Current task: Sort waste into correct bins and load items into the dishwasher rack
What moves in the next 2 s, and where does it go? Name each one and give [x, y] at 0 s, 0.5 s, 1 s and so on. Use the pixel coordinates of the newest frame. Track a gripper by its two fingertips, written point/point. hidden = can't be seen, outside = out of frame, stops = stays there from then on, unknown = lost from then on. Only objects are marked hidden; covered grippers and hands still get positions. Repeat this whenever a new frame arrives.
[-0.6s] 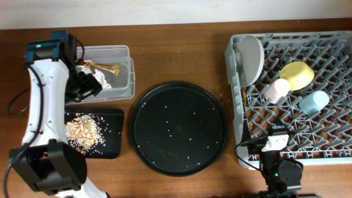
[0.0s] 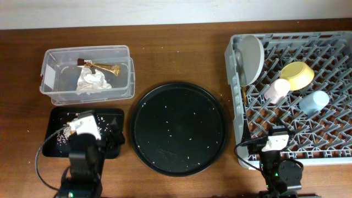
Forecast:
robot's left gripper: [87, 127]/[116, 119] [90, 128]/[117, 122] [87, 128]/[116, 124] [90, 127]/[120, 126] [90, 127]/[120, 126]

